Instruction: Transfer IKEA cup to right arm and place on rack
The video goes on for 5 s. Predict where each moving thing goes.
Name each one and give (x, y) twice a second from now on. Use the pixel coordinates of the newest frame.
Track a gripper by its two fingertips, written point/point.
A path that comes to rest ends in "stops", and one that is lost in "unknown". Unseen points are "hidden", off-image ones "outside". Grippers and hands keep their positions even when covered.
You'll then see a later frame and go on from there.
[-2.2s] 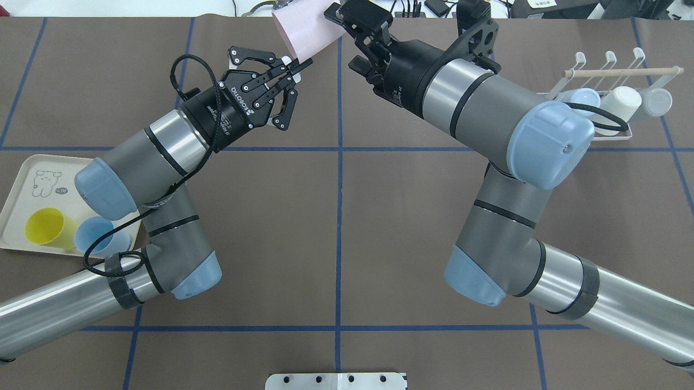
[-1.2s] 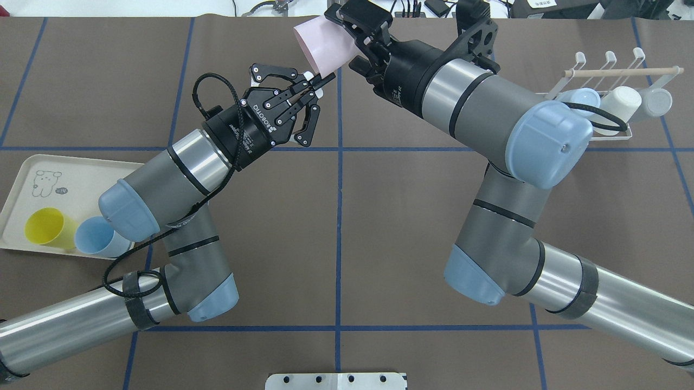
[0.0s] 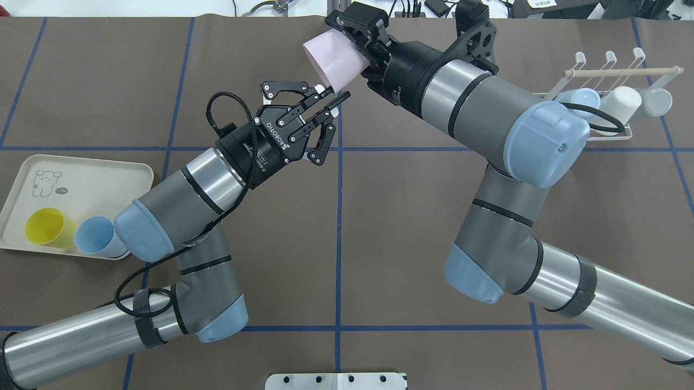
pink cup: (337, 57) hidden hidden hidden hidden (651, 1) (652, 10) (648, 24) (643, 37) (643, 40) (646, 42)
robot's left gripper: (347, 91)/(342, 82) (352, 111)/(323, 64) (347, 109)/(313, 52) (297, 91)/(276, 34) (220, 76)/(217, 28) (136, 75)/(140, 39) (112, 83)/(118, 51) stops
robot's right gripper: (331, 20)/(347, 54) (335, 13)/(349, 48) outside outside outside outside outside (632, 14)/(665, 12) (622, 26)/(654, 23) (622, 29)/(654, 27) (626, 32)/(658, 29)

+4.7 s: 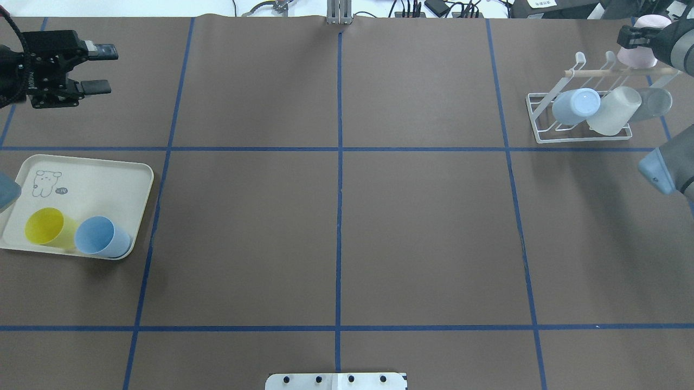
pink cup: (644, 41) (648, 43) (624, 63) stops
robot's left gripper: (111, 85)/(117, 54) (110, 85)/(116, 54) (110, 85)/(116, 54) (91, 78)/(102, 52) (37, 93)/(65, 88) outside/(23, 149) outside/(20, 179) (10, 191)/(42, 208) (20, 203)/(50, 220) (28, 210)/(51, 223) (37, 218)/(38, 218)
robot's right gripper: (623, 30)/(655, 28) (628, 32)/(660, 30) (628, 28)/(673, 26) (630, 9)/(673, 7) outside/(645, 3) outside/(610, 4) outside/(585, 9) outside/(579, 13) outside/(579, 15) stops

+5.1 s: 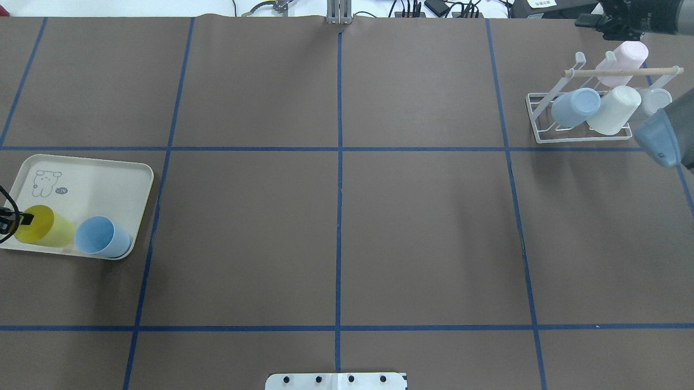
yellow cup: (44, 226) (55, 174) (66, 121) (99, 76) (172, 47) (244, 18) (283, 17) (302, 20) (339, 28) (359, 41) (370, 47)
robot's left gripper: (30, 216)/(30, 217) outside (15, 122)/(16, 122) (79, 80)/(80, 80) (179, 66)/(180, 65) (236, 42)/(235, 41) (288, 43)/(287, 42) (300, 48)/(299, 47) (337, 57)/(337, 56) (356, 70)/(355, 68) (367, 74)/(367, 72)
robot's right gripper: outside/(575, 19) outside/(573, 20) outside/(565, 21) outside/(547, 30) (486, 11)/(500, 47) (441, 7)/(452, 50) (403, 3)/(407, 53) (383, 8)/(387, 57) (379, 9)/(384, 58) (375, 15)/(380, 63) (374, 15)/(379, 63)

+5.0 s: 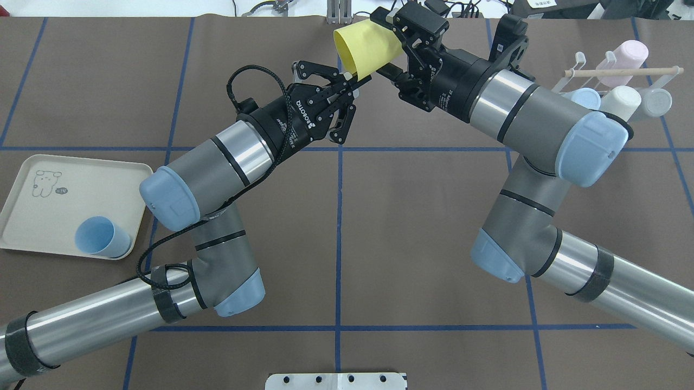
yellow cup: (370, 47) (367, 49) (362, 51) (380, 35) (425, 0) hidden hidden (619, 12) (615, 23) (623, 22) (626, 23)
robot's left gripper: (367, 74)/(367, 72) (369, 77)/(368, 75) (370, 101)/(352, 58) (368, 107)/(346, 54) (366, 106)/(346, 52) (362, 106)/(351, 55) (352, 113)/(349, 66) (311, 129)/(314, 88) (300, 134)/(305, 94) (297, 137)/(302, 98) (295, 139)/(300, 101)
robot's right gripper: (374, 15)/(379, 63) (369, 16)/(373, 57) (368, 18)/(372, 54) outside/(386, 35) outside outside outside outside (604, 3)/(637, 4) (608, 3)/(642, 4) (618, 6)/(651, 8)

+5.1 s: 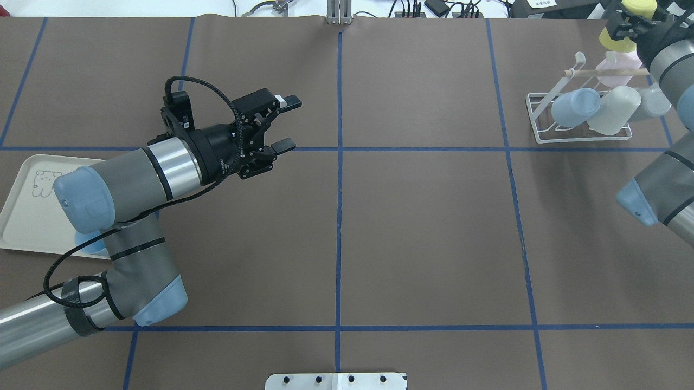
yellow cup: (627, 24) (622, 34) (618, 43) (615, 48) (613, 53) (597, 68) stops
robot's left gripper: (294, 140)/(299, 102) (292, 142)/(297, 104) (291, 143)/(296, 106) (290, 145)/(296, 107) (291, 145)/(296, 108) (291, 145)/(297, 108) (292, 143)/(298, 106) (259, 129)/(269, 92) (168, 135)/(189, 113) (80, 173)/(112, 172) (47, 187)/(86, 198)
robot's right gripper: (617, 8)/(650, 10) (611, 20)/(643, 21) (607, 29)/(639, 31) (604, 35)/(636, 36) (606, 38)/(637, 40) (605, 41)/(645, 43) (601, 38)/(644, 40) (622, 11)/(663, 14) (621, 10)/(661, 17) (596, 17)/(629, 34) (588, 15)/(617, 37)

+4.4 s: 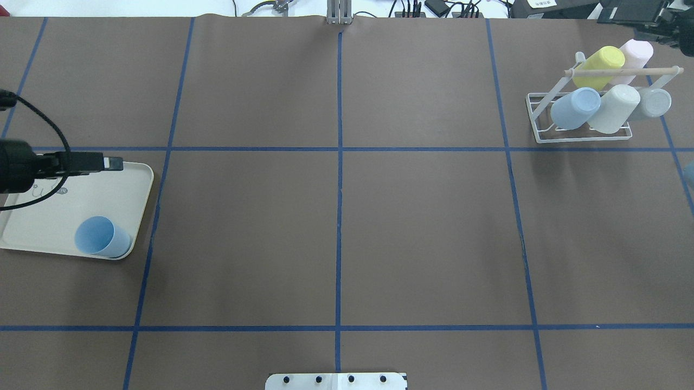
blue cup: (102, 236) (102, 236) (102, 236) (102, 236) (102, 236) (103, 235) (92, 223) (72, 187) (88, 131) (135, 81) (178, 39)
robot's left gripper: (93, 166)/(124, 162) (49, 185)/(88, 194) (47, 200)/(86, 213) (59, 218)/(97, 233) (67, 221)/(99, 235) (79, 226)/(93, 232) (81, 224)/(82, 225) (42, 182)/(43, 182) (59, 125)/(60, 125) (109, 76)/(110, 76) (166, 58)/(166, 57)
robot's right gripper: (600, 17)/(635, 32) (588, 14)/(618, 36) (587, 16)/(616, 38) (586, 16)/(615, 38) (585, 16)/(615, 38) (585, 17)/(614, 40) (583, 17)/(612, 39) (578, 15)/(608, 37) (560, 12)/(588, 36) outside/(554, 29) outside/(525, 20)

